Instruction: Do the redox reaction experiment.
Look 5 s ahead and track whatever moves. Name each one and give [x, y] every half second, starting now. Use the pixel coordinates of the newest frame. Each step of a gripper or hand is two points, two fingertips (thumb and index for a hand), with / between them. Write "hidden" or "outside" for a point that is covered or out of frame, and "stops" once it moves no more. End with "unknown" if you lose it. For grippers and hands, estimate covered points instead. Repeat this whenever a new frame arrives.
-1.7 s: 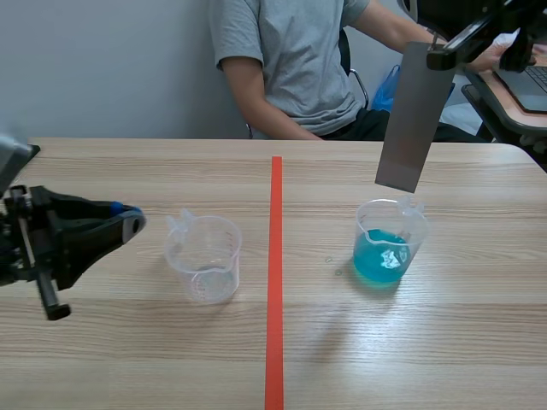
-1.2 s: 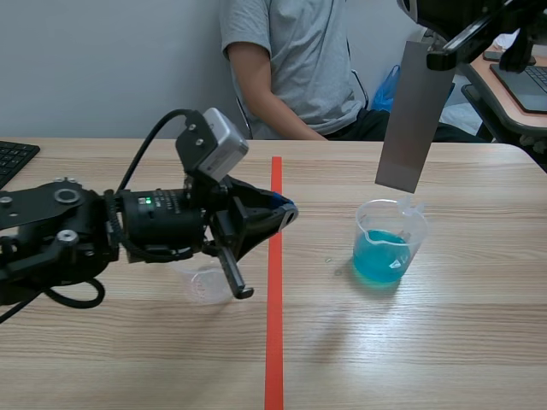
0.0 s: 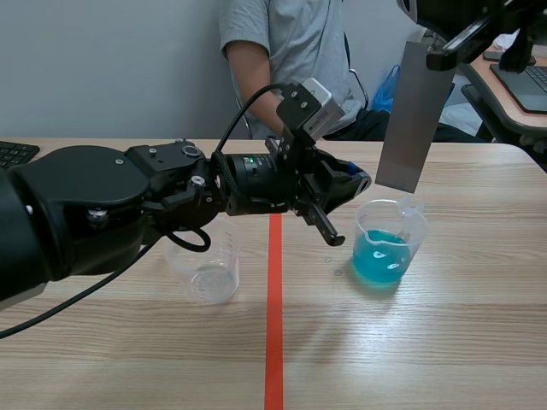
metal strip with red clip: [414, 110] [414, 110] [414, 110] [414, 110] [414, 110] [416, 102] [384, 83] [318, 77] [204, 91] [168, 131] [172, 143]
hand on the right: outside outside outside outside [506, 61]/[539, 50] [513, 73]/[542, 65] [512, 74]/[540, 68] [512, 74]/[539, 70] outside outside outside
robot's left gripper: [364, 176]/[364, 176] [364, 175]/[364, 175] [322, 174]/[322, 174] [122, 161]/[122, 161] outside outside outside stops
robot's right gripper: outside outside outside outside outside outside outside outside outside [91, 9]/[92, 8] [107, 36]/[108, 35]

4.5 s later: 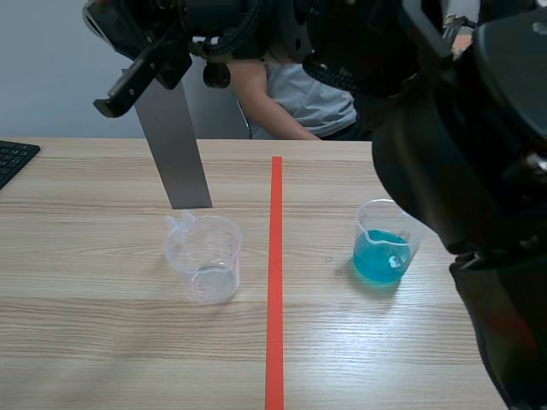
metal strip with red clip: [168, 131] [172, 143] [185, 171] [198, 196] [205, 215] [205, 226] [203, 231] [177, 263] stops
robot's right gripper: [91, 9]/[92, 8] [107, 36]/[108, 35] [133, 79]/[134, 78] [156, 121]/[157, 120] [166, 141]/[167, 140] [167, 156]/[168, 155] [151, 176]/[153, 172] [104, 222]/[133, 164] [64, 264]/[120, 186] [161, 218]/[228, 147] [304, 178]/[380, 117]

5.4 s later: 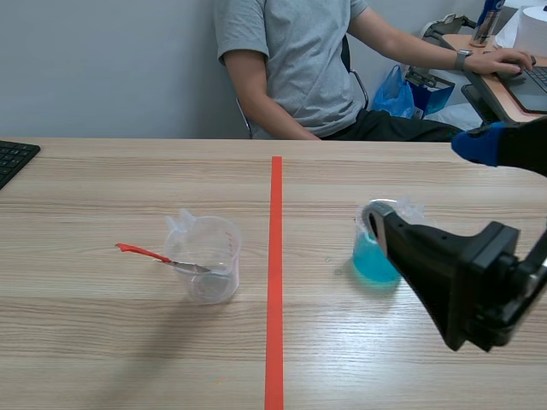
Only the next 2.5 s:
robot's left gripper: outside outside/[15, 255] outside/[27, 258] outside/[27, 258] outside/[28, 251] outside/[29, 242]
robot's right gripper: [371, 205]/[454, 143] [415, 202]/[500, 139] stops

